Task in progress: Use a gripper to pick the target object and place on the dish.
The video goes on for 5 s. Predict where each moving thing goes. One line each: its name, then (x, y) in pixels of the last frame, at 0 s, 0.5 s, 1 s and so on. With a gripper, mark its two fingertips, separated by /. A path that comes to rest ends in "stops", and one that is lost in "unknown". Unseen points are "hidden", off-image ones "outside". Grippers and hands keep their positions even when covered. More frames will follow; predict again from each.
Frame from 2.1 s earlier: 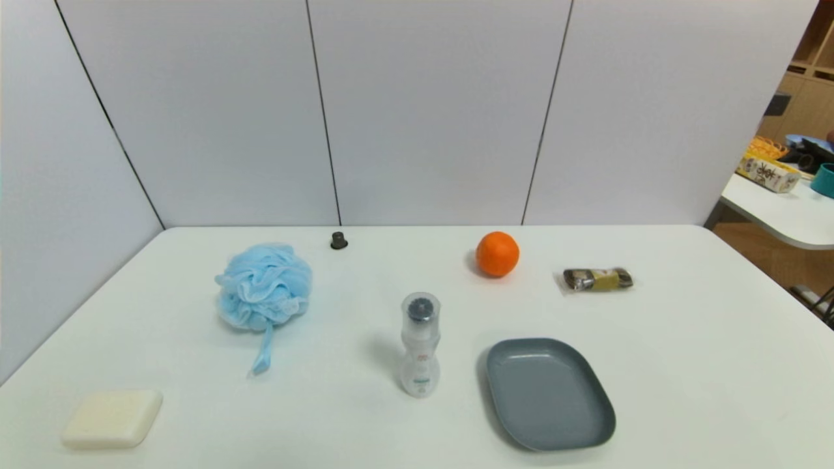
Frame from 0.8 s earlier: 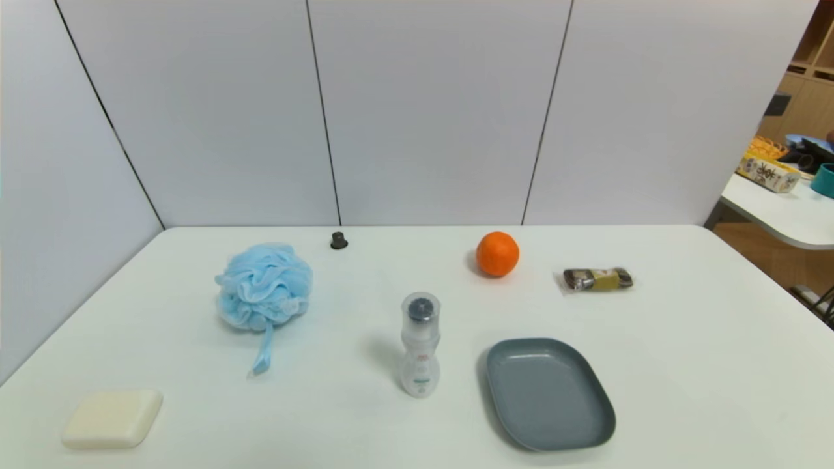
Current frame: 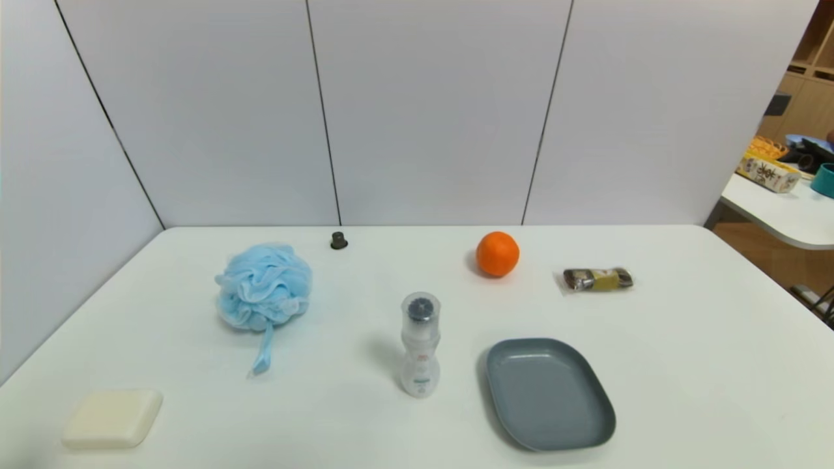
light blue bath pouf: (265, 289) (265, 289) (265, 289) (268, 289) (271, 290) (273, 291) (275, 288) (326, 253) (376, 219) (429, 189) (512, 234)
robot's left gripper: outside (99, 290)/(165, 334) (183, 243)/(233, 279) (236, 244)/(277, 275) (257, 269)/(295, 295) (267, 280)/(292, 297) (271, 276)/(287, 287) (283, 239)/(298, 251) (342, 192)/(356, 206) (423, 174)/(437, 191) (503, 217)/(517, 237)

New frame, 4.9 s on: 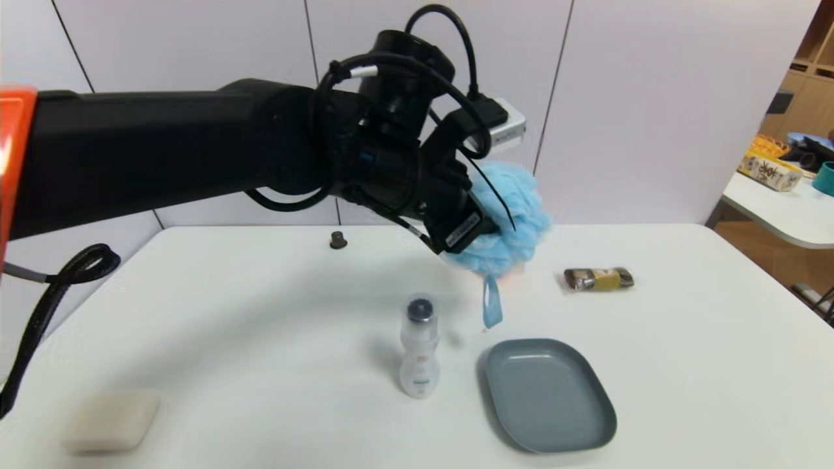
light blue bath pouf: (495, 219) (554, 276) (563, 317) (558, 346) (554, 370) (559, 379) (559, 382) stops
robot's left gripper: (483, 204)/(498, 223) (541, 256)/(555, 278) (551, 290)/(565, 313) (547, 317)/(561, 340) (542, 338)/(555, 361) (548, 341)/(566, 374) (545, 323)/(579, 385) (539, 282)/(590, 362) (411, 228)/(455, 298) (307, 205)/(351, 252) (182, 216)/(246, 252)

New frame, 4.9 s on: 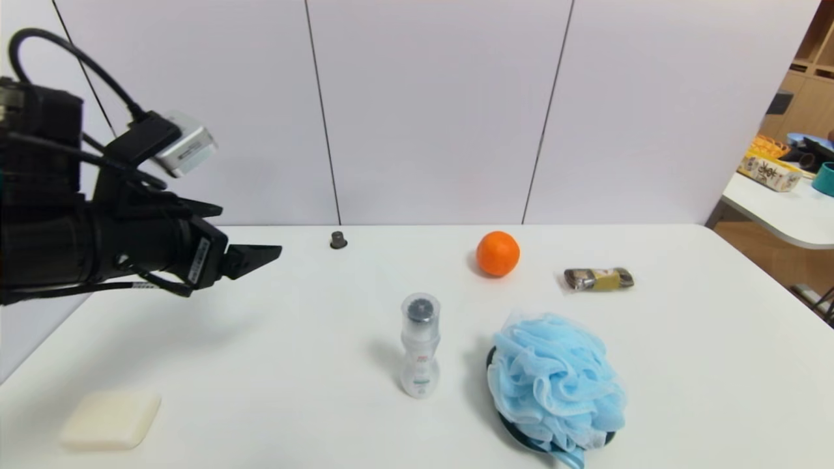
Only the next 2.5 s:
robot's left gripper: (220, 209)/(277, 246) (48, 247)/(140, 284) outside/(64, 426) outside outside outside

